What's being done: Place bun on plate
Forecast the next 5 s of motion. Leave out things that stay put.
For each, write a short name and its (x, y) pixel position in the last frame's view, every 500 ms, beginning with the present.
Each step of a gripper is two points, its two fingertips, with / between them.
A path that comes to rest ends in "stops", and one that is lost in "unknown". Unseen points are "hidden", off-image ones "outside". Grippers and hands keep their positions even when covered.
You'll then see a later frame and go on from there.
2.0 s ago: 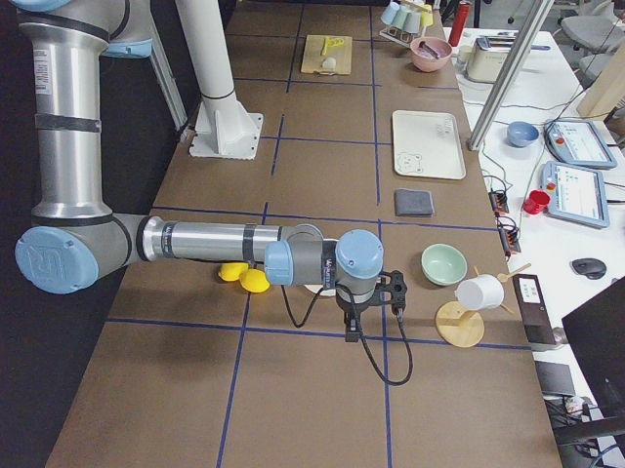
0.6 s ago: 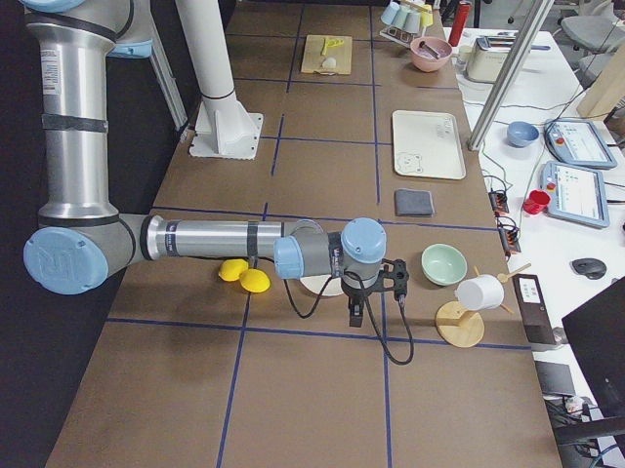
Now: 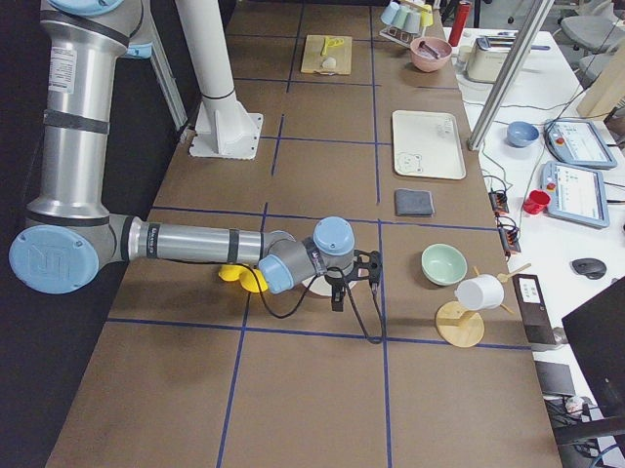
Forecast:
cream round plate: (330, 271) (330, 271) (330, 271) (330, 271) (330, 271) (333, 261) (344, 221) (355, 182) (362, 147) (350, 131) (344, 133)
robot's right gripper: (342, 274)/(340, 304) (333, 275)/(332, 303) (328, 279)/(326, 306) (325, 284)/(324, 309) (324, 288)/(323, 306) (325, 293)/(325, 295) (335, 271)/(335, 272) (360, 217)/(360, 219) (360, 162)/(360, 163) (341, 147)/(341, 148) (336, 148)/(336, 149)

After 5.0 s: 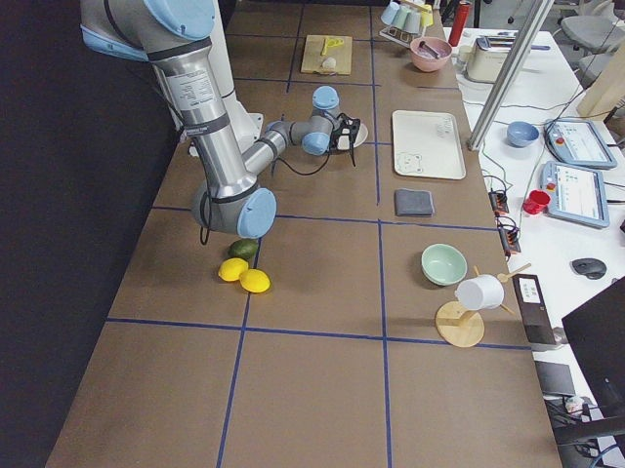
robot's left gripper: outside outside outside (357, 1)/(356, 9) (347, 27)/(347, 35) (336, 47)/(335, 56) (329, 56)/(329, 66) (329, 58)/(329, 67) stops
robot's right gripper: (336, 148)/(335, 149) (335, 147)/(333, 153) (344, 133)/(338, 153) (358, 133)/(352, 153) (369, 148)/(368, 169) (376, 168)/(378, 191) (376, 184)/(380, 208) (375, 197)/(380, 222) (374, 204)/(379, 230) (372, 213)/(377, 239) (369, 222)/(375, 249)

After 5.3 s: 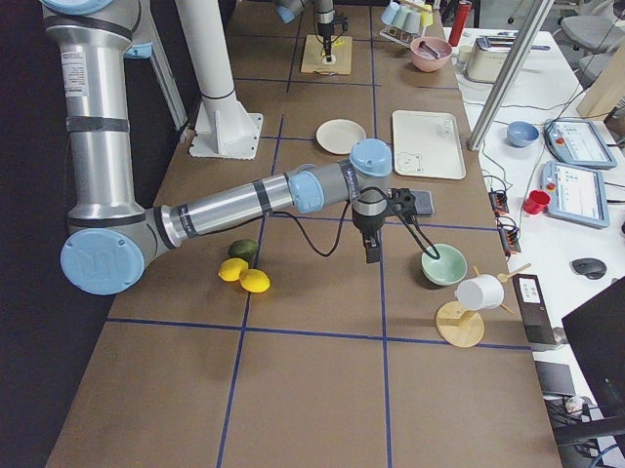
small white bun: (329, 59) (338, 63) (338, 85) (337, 111) (336, 129) (338, 135) stops
robot's left gripper: (329, 60)/(329, 62) (338, 62)/(338, 65) (338, 86)/(339, 88) (335, 115)/(336, 118) (335, 128)/(336, 131) (337, 133)/(338, 136) (338, 134)/(340, 140) (338, 127)/(340, 140) (343, 93)/(344, 106) (354, 51)/(353, 64) (365, 20)/(362, 32)
robot's right gripper: (364, 233)/(371, 261) (350, 256)/(357, 286) (344, 282)/(351, 316) (342, 286)/(348, 321) stops

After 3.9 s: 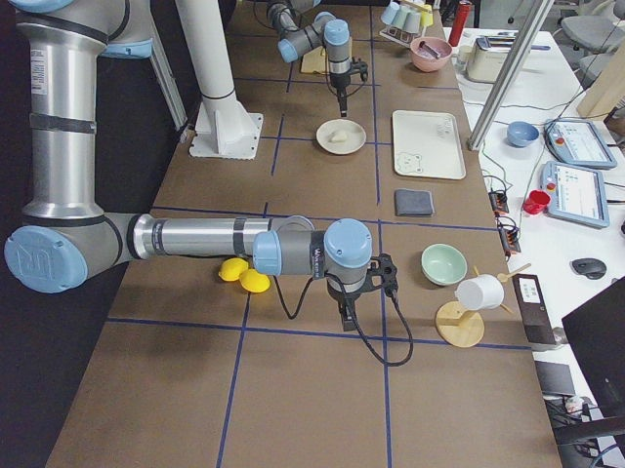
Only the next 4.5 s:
robot's left gripper: (342, 101)/(343, 114) (352, 57)/(351, 70) (364, 24)/(361, 37) outside/(365, 10) outside outside stops

